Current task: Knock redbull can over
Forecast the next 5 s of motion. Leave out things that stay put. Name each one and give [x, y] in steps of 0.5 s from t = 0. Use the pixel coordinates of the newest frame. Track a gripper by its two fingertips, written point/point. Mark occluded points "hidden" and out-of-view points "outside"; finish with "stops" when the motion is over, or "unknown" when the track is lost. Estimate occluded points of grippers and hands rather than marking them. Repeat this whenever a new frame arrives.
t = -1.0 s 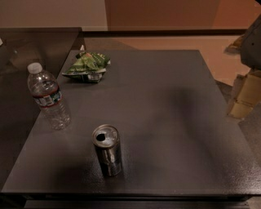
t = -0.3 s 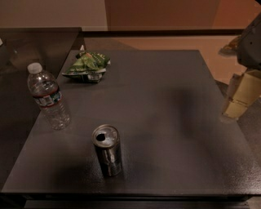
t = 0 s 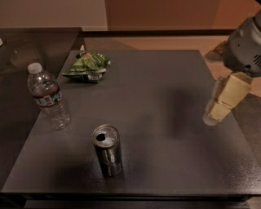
silver and blue Red Bull can: [108, 150] [108, 150] [108, 150] [108, 150] [108, 150] [108, 150] [108, 150] [108, 150] [108, 150] [107, 147] [106, 142]
robot gripper with beige fingers: [206, 56]/[208, 122] [184, 63]/[185, 131] [162, 70]/[160, 142] [141, 79]/[137, 154] [133, 85]/[131, 162] [128, 89]/[127, 167] [120, 93]/[121, 173] [112, 97]/[114, 180] [105, 107]/[106, 177] [98, 122]/[100, 160] [96, 120]/[98, 153]

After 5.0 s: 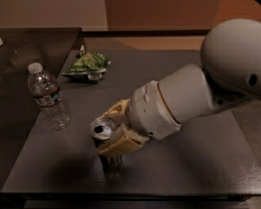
silver and blue Red Bull can: [106, 142] [111, 123] [117, 102] [128, 98] [138, 93] [144, 93] [144, 92] [145, 91] [150, 93] [154, 99] [157, 105]
robot gripper with beige fingers: [96, 120]/[98, 153] [102, 101]/[101, 134] [108, 80]/[108, 116] [115, 80]/[121, 113] [122, 80]/[133, 111] [128, 81]/[139, 112] [127, 80]/[139, 112] [128, 80]/[142, 111] [133, 83]/[147, 113] [137, 90]/[151, 119] [139, 96]/[154, 125]

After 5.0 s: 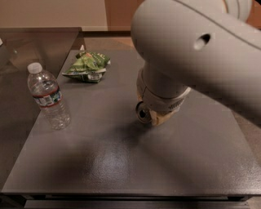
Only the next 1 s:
silver and blue Red Bull can: [157, 105] [157, 113] [161, 129]
robot gripper with beige fingers: [139, 96]/[154, 125] [135, 96]/[158, 134] [124, 88]/[170, 150]

